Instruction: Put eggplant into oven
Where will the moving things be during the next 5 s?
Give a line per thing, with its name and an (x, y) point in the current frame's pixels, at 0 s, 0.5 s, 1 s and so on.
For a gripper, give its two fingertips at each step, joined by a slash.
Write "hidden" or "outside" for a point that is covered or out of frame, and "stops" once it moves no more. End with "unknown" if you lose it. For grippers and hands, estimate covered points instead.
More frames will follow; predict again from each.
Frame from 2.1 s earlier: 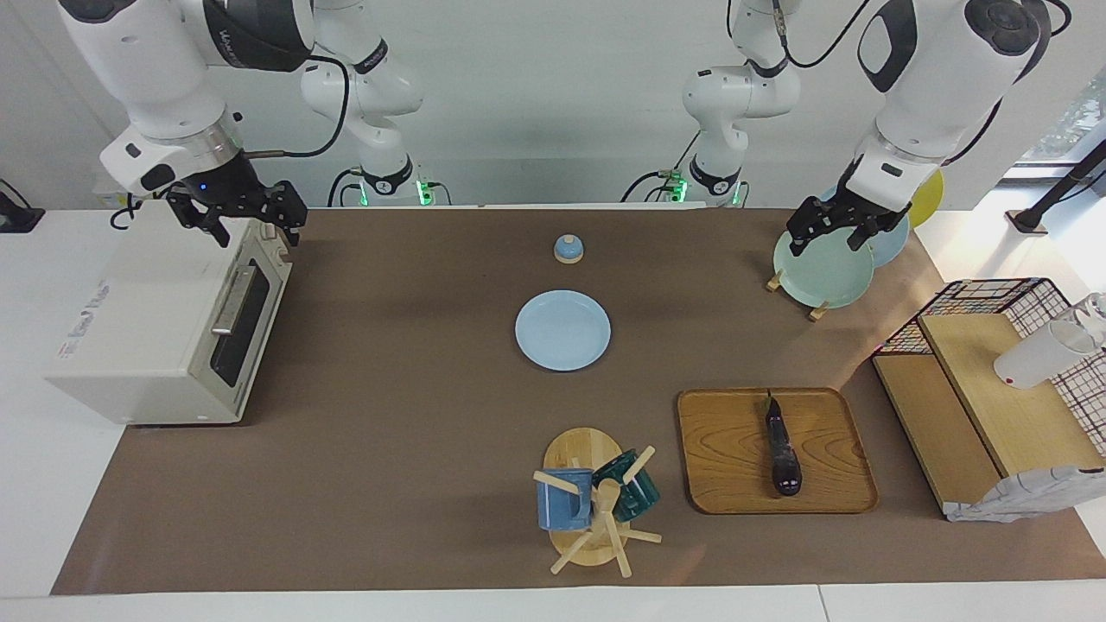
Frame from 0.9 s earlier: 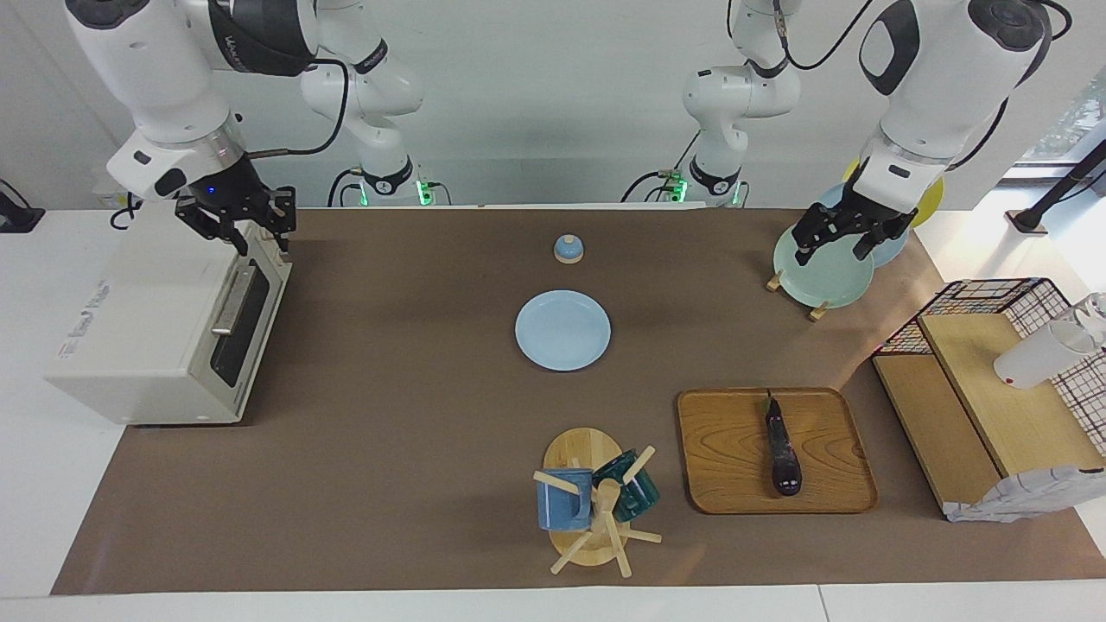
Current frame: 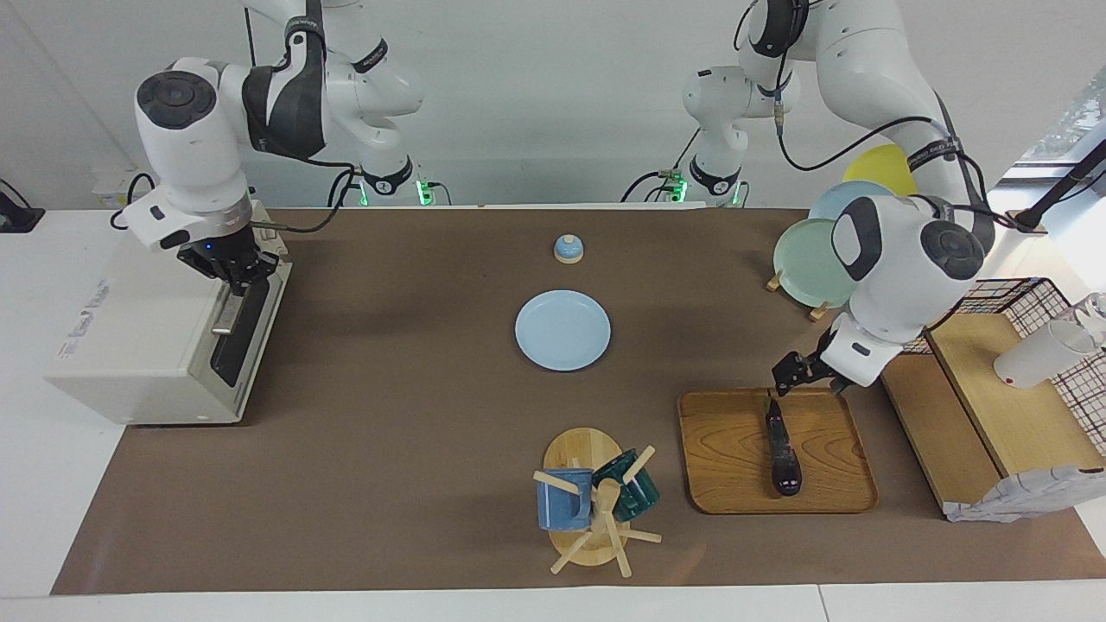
dark purple eggplant: (783, 449) (783, 449) (783, 449) (783, 449) (785, 446) (774, 426) (661, 343) (599, 327) (571, 317) stops
oven door with glass window: (247, 321) (247, 321) (247, 321) (267, 332) (292, 343) (298, 347) stops
robot's left gripper: (786, 391)/(837, 387) (771, 436)/(820, 436) (770, 438)/(818, 443) (770, 440)/(810, 444) (779, 441)/(797, 443) (767, 380)/(785, 381) (632, 334)/(650, 333) (563, 318)/(578, 317) (562, 318)/(577, 316) (557, 317)/(599, 312) (697, 332)/(746, 328)
robot's right gripper: (237, 292)/(238, 292) (236, 301)/(236, 301) (244, 304)/(245, 304) (303, 321)/(303, 321) (340, 343)/(340, 343) (350, 348)/(350, 348) (373, 344)/(380, 343) (359, 336)/(404, 333) (362, 335)/(413, 331) (367, 336)/(417, 331) (432, 325)/(482, 318)

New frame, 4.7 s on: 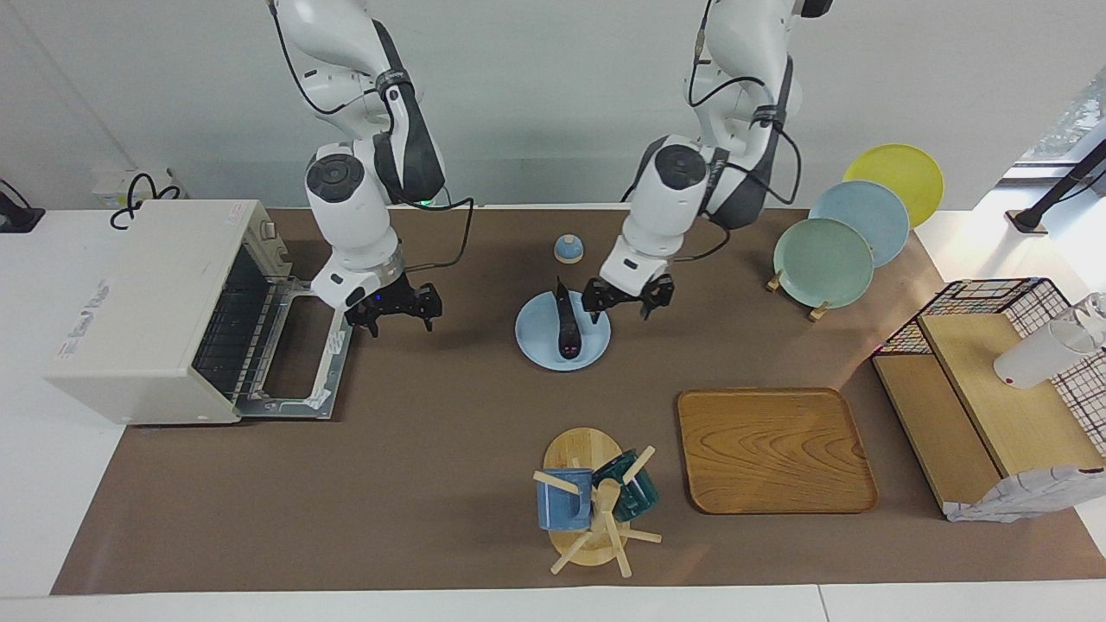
dark purple eggplant: (567, 323) (567, 323) (567, 323) (567, 323) (564, 323) (537, 328) (446, 337) (335, 330) (254, 324) (240, 327) (229, 325)
light blue plate: (563, 330) (563, 330) (563, 330) (563, 330) (560, 330) (539, 332) (449, 337) (341, 327) (262, 321) (248, 323) (241, 322)
robot's left gripper: (603, 325)/(648, 320) (748, 325)/(799, 321) (786, 272)/(841, 271) (786, 272)/(840, 271) (786, 272)/(840, 271) (790, 269)/(844, 268) (807, 241)/(864, 238) (804, 248)/(861, 246) stops
robot's right gripper: (379, 335)/(429, 329) (503, 313)/(553, 307) (603, 332)/(648, 327) (597, 341)/(625, 339) (592, 337)/(609, 336) (582, 329)/(583, 329) (496, 334)/(497, 334) (383, 307)/(384, 307) (307, 304)/(309, 304) (298, 312)/(300, 312) (288, 309)/(290, 309)

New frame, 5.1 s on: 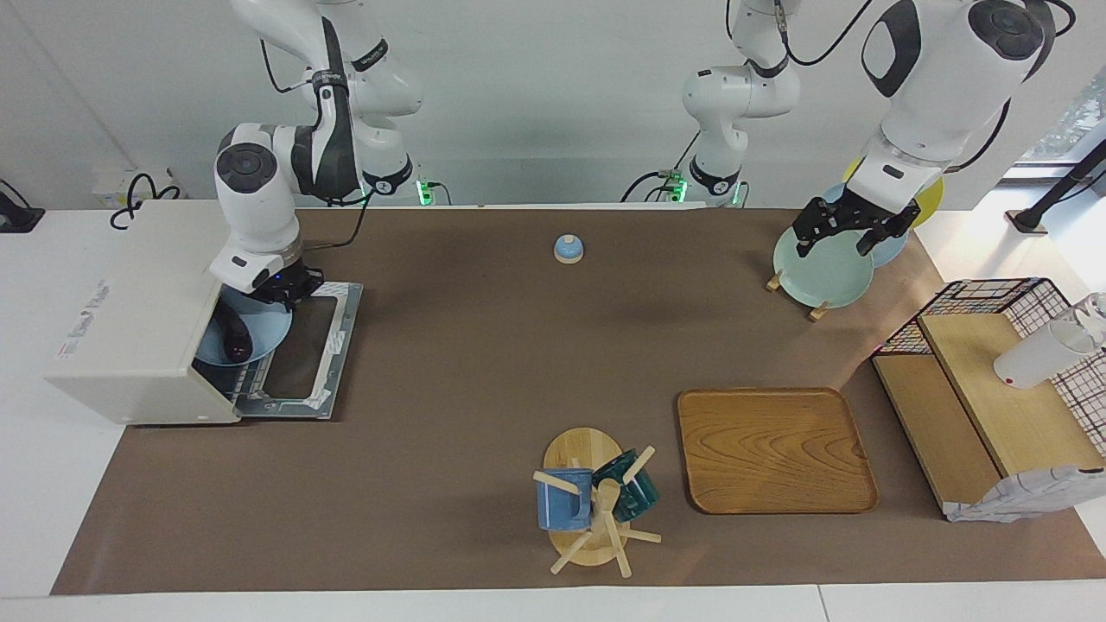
dark purple eggplant: (226, 325) (248, 317) (256, 312) (257, 309) (257, 309) (257, 309) (257, 309) (257, 309) (254, 309) hidden hidden
light blue plate: (238, 321) (240, 321) (242, 323) (244, 323) (244, 323) (244, 323) (244, 323) (244, 323) (230, 322) (207, 324) (197, 325)
oven door with glass window: (301, 349) (301, 349) (301, 349) (301, 349) (301, 349) (301, 349) (301, 349) (301, 349) (287, 342) (263, 330) (250, 323)
robot's right gripper: (288, 309)/(291, 309) (282, 309)/(296, 307) (278, 308)/(297, 306) (331, 313)/(340, 311) (362, 343)/(362, 343) (366, 343)/(366, 343) (355, 343)/(355, 343) (353, 344)/(353, 344) (330, 334)/(331, 334) (266, 311)/(267, 311) (246, 288)/(248, 288)

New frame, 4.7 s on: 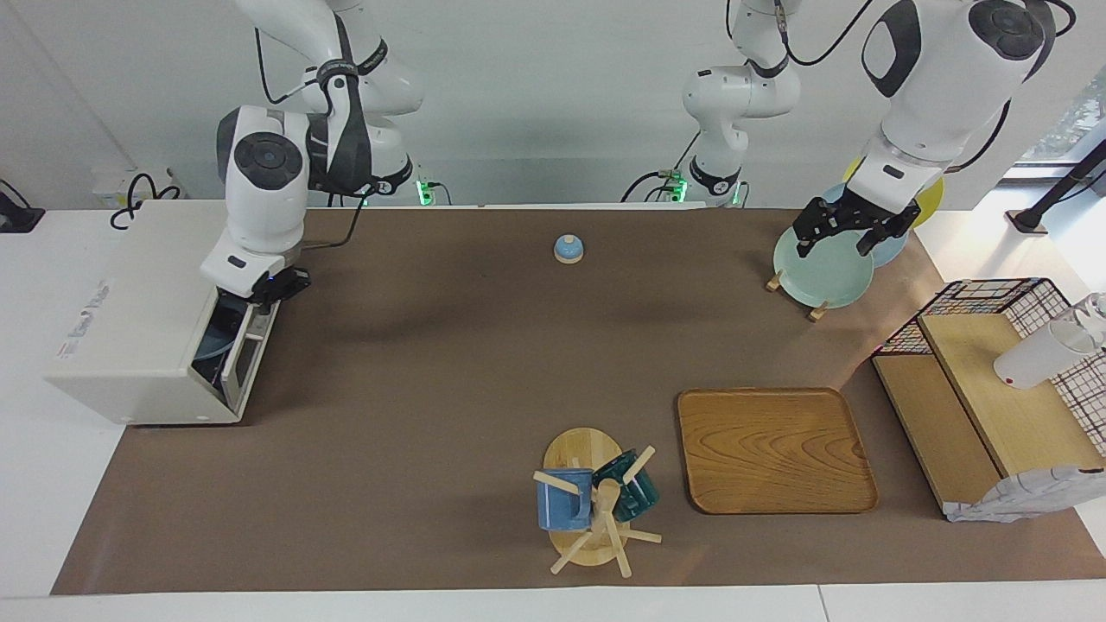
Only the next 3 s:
robot's right gripper: (248, 304)/(248, 303) (246, 269)/(256, 268) (237, 240)/(285, 235) (235, 247)/(297, 242) stops

